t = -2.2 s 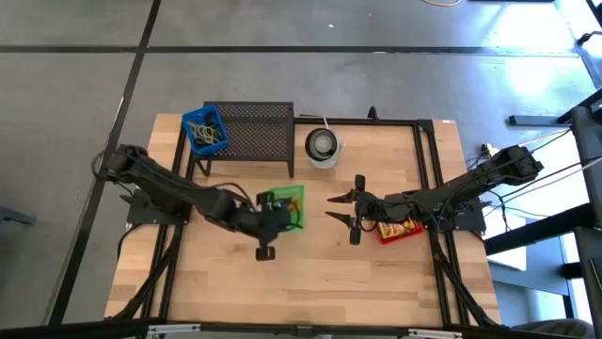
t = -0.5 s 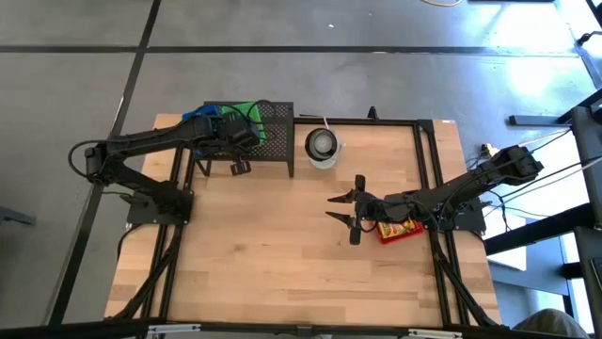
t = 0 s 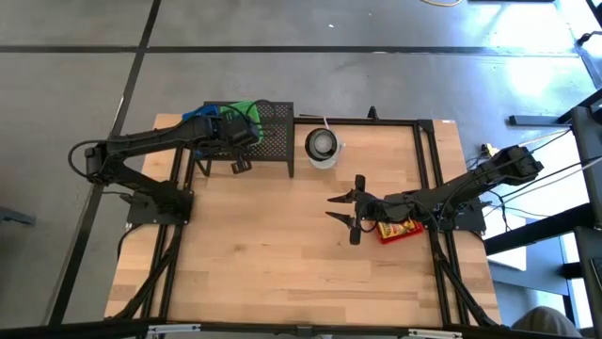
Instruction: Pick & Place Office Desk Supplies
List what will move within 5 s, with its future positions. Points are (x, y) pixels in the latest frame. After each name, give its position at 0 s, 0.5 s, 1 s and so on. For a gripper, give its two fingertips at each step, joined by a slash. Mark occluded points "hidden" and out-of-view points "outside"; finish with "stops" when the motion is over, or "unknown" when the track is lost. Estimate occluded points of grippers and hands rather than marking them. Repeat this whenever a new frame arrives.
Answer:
red basket with crayon box: (399, 225) (399, 225) (399, 225) (399, 225) (398, 224) (398, 222) (393, 217) (336, 224) (307, 223) (294, 219) (294, 219)
robot's left gripper: (244, 140)/(245, 144) (243, 139)/(246, 147) (254, 155)/(256, 165) (261, 186)/(264, 196) (270, 214)/(272, 224) (272, 232)/(272, 242) (271, 236)/(271, 247) (271, 234)/(272, 244) (271, 235)/(272, 246) (268, 242)/(268, 253) (268, 240)/(268, 251)
robot's right gripper: (326, 212)/(327, 201) (326, 212)/(327, 201) (325, 210)/(327, 199) (348, 211)/(354, 203) (367, 232)/(375, 226) (372, 232)/(379, 225) (376, 232)/(376, 231) (329, 247)/(330, 246) (297, 248)/(297, 247) (294, 243)/(295, 237) (316, 248)/(315, 237)

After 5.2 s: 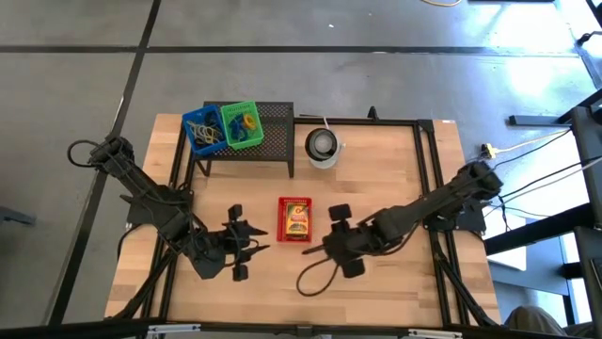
red basket with crayon box: (294, 219) (294, 219) (294, 219) (294, 219) (294, 219) (294, 219) (294, 219) (297, 221) (307, 227) (312, 205) (299, 149)
robot's left gripper: (268, 235)/(270, 246) (268, 232)/(270, 243) (266, 225)/(269, 235) (287, 235)/(288, 246) (301, 244)/(299, 258) (296, 235)/(295, 249) (295, 238)/(294, 248) (293, 242)/(293, 242) (301, 244)/(301, 244) (309, 225)/(309, 225) (310, 169)/(310, 169)
robot's right gripper: (329, 246)/(328, 236) (346, 236)/(346, 227) (353, 233)/(351, 224) (352, 223)/(352, 215) stops

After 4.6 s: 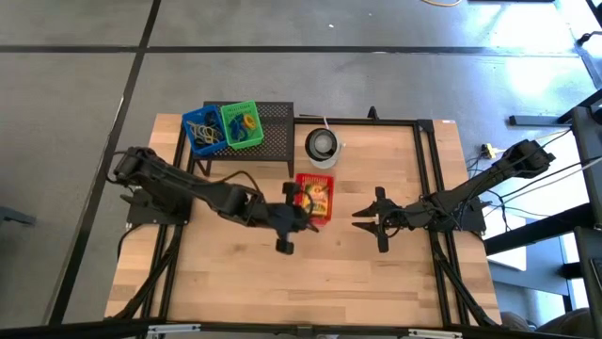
red basket with crayon box: (313, 199) (295, 137) (284, 124) (282, 127) (281, 124) stops
robot's left gripper: (312, 219)/(312, 219) (304, 156)/(304, 156) (291, 135)/(291, 135) (288, 144)/(288, 144) (285, 142)/(285, 143) (282, 140)/(282, 141) (281, 136)/(282, 142) (273, 138)/(274, 144) (253, 158)/(256, 163) (229, 159)/(232, 164) (234, 190)/(235, 195)

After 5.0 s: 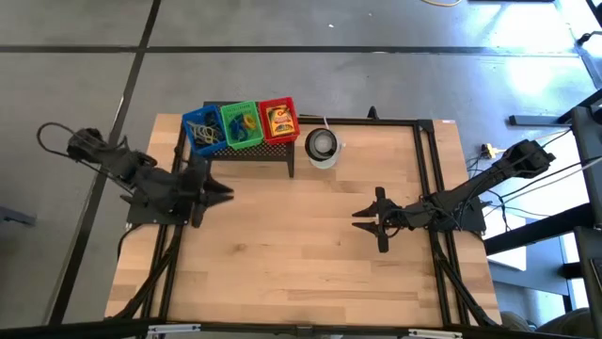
robot's left gripper: (234, 190)/(235, 195) (241, 190)/(240, 195) (241, 172)/(242, 176) (245, 178)/(247, 182) (242, 180)/(243, 183) stops
robot's right gripper: (352, 224)/(352, 216) (352, 224)/(352, 216) (352, 224)/(352, 216) (352, 224)/(352, 216) (352, 224)/(352, 216) (352, 224)/(352, 216) (348, 205)/(350, 198) (348, 200)/(350, 193) (357, 191)/(358, 184) (375, 178)/(375, 171) (384, 175)/(384, 169)

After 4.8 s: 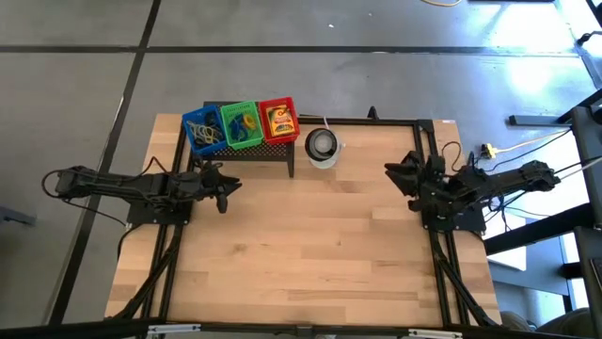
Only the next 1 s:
robot's right gripper: (386, 172)/(384, 166) (377, 186)/(377, 180) (377, 189)/(377, 182)

